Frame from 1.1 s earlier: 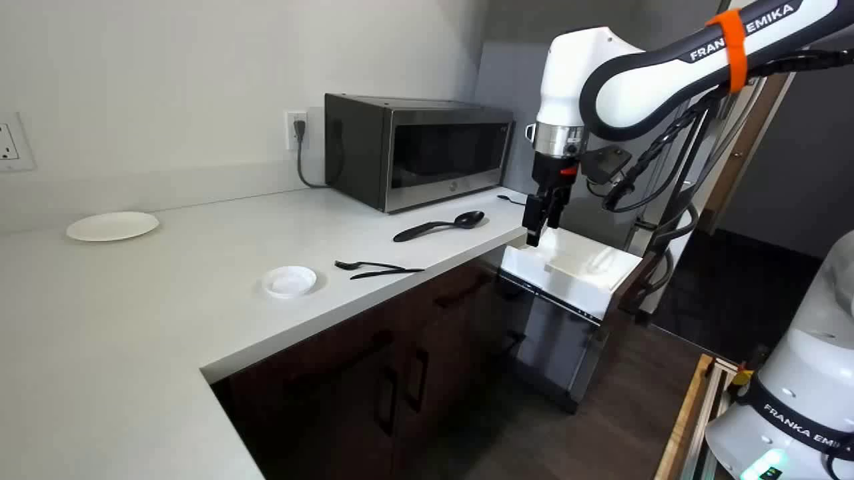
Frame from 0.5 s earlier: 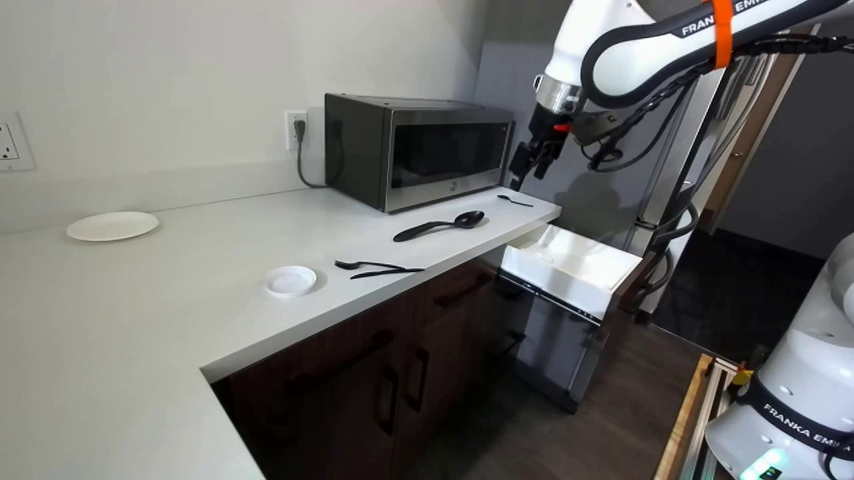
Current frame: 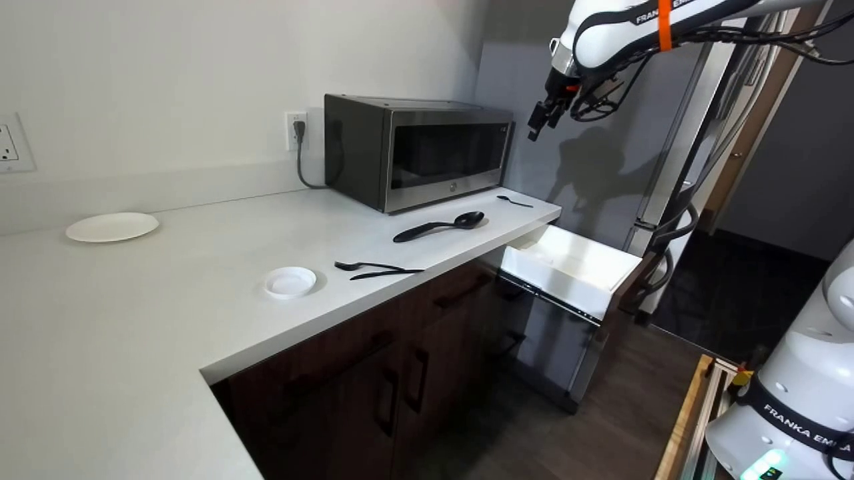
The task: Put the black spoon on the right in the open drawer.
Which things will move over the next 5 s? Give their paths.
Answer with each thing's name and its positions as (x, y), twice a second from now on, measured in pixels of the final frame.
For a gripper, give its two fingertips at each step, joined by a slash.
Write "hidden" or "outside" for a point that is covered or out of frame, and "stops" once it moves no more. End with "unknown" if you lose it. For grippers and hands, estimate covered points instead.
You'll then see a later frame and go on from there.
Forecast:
gripper: (550, 126)/(533, 139) (548, 123)/(531, 136) (568, 125)/(549, 141) (569, 146)/(552, 160) (570, 145)/(552, 159) (557, 169)/(540, 182) (547, 174)/(530, 186) (523, 187)/(504, 196) (518, 185)/(499, 193) (523, 184)/(505, 194) (525, 183)/(507, 195)

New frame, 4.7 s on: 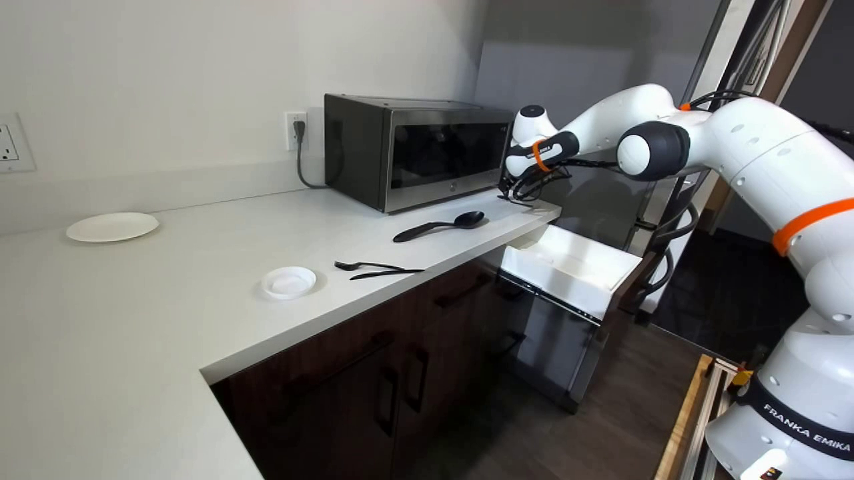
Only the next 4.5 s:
small black spoon: (514, 201) (514, 201) (514, 201) (514, 201) (514, 201) (519, 201) (524, 199) (548, 200) (574, 209) (594, 223)
gripper: (525, 184)/(507, 195) (525, 183)/(507, 195) (523, 186)/(506, 198) (521, 187)/(506, 198) (519, 189)/(506, 199) (514, 195)/(511, 197) (513, 189)/(513, 189) (540, 191)/(539, 191) (565, 205)/(565, 206) (593, 233)/(591, 235)

